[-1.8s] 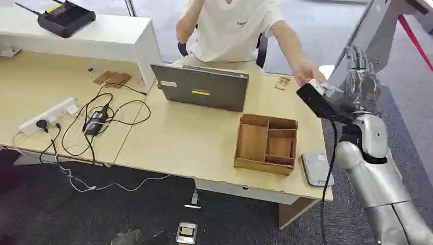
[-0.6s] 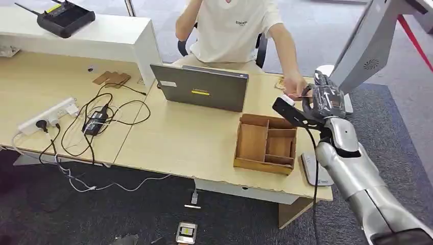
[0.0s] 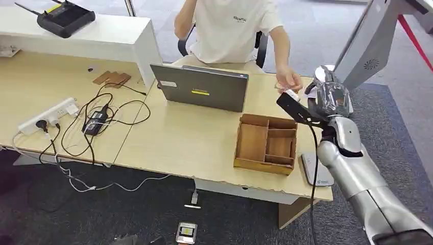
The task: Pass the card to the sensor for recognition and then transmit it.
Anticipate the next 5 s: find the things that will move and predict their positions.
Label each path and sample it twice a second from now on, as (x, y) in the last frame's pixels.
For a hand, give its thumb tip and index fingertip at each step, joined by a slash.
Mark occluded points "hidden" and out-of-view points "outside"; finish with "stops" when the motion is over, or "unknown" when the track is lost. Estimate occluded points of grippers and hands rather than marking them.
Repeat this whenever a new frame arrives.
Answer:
white ID card: (314, 93) (330, 111) (340, 127) (334, 140) (328, 153) (326, 158) (324, 162) (323, 164) (334, 148) (341, 103) (318, 84)
robot hand: (311, 98)/(306, 91) (326, 116)/(323, 109) (335, 133)/(333, 125) (331, 146)/(328, 139) (327, 159)/(323, 152) (325, 164)/(321, 157) (323, 168)/(320, 161) (323, 170)/(319, 163) (330, 153)/(328, 146) (335, 110)/(334, 101) (315, 92)/(313, 79)
human hand on the right: (293, 85)/(298, 89) (268, 80)/(272, 84) (249, 76)/(252, 80) (248, 75)/(251, 80) (247, 75)/(250, 80) (247, 75)/(250, 80) (247, 75)/(250, 80) (247, 75)/(250, 80) (247, 75)/(250, 80) (267, 82)/(271, 87) (276, 83)/(280, 85)

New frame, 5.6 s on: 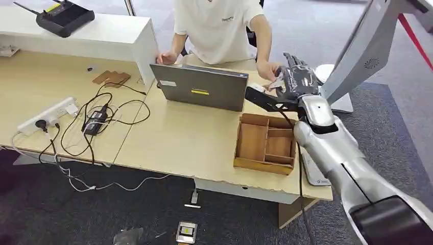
white ID card: (277, 82) (262, 81) (262, 84) stops
robot hand: (279, 90)/(276, 73) (277, 91)/(284, 47) (317, 114)/(324, 74) (323, 148)/(327, 108) (323, 160)/(329, 123) (316, 164)/(321, 129) (306, 167)/(311, 134) (297, 171)/(300, 139) (287, 170)/(288, 139) (277, 172)/(275, 140) (274, 170)/(271, 138)
human hand on the right: (273, 78)/(277, 77) (261, 76)/(266, 81) (258, 76)/(263, 81) (250, 74)/(254, 78) stops

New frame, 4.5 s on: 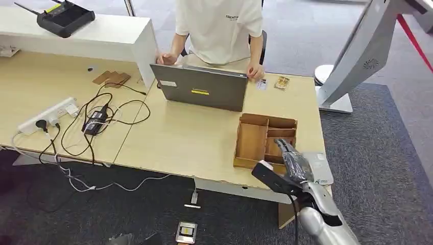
tan card: hidden hidden hidden hidden hidden hidden hidden (278, 161) (279, 159) (302, 120) (304, 87)
robot hand: (277, 172)/(275, 140) (274, 170)/(271, 138) (288, 168)/(287, 137) (287, 169)/(286, 138) (287, 169)/(285, 139) (287, 170)/(284, 139) (283, 170)/(278, 149) (281, 166)/(276, 160) (283, 163)/(278, 158) (308, 123)/(302, 116) (311, 88)/(304, 82)
human hand on the right: (248, 74)/(251, 79) (248, 74)/(251, 79) (248, 74)/(251, 79) (248, 74)/(251, 79) (248, 74)/(251, 79) (248, 74)/(251, 79) (248, 74)/(251, 79) (248, 74)/(251, 79) (248, 74)/(251, 79) (271, 81)/(271, 93) (286, 76)/(283, 87)

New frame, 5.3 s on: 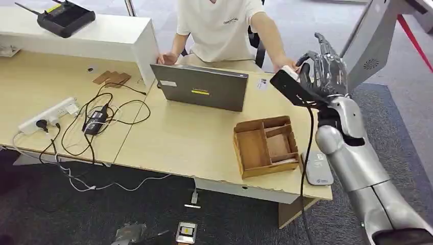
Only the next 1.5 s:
tan card: (298, 69) (283, 68) (260, 72) (258, 74)
robot hand: (304, 68)/(297, 64) (287, 75)/(286, 57) (286, 78)/(293, 32) (346, 82)/(366, 35)
human hand on the right: (292, 68)/(288, 74) (280, 70)/(285, 73) (265, 72)/(261, 76) (260, 73)/(257, 78)

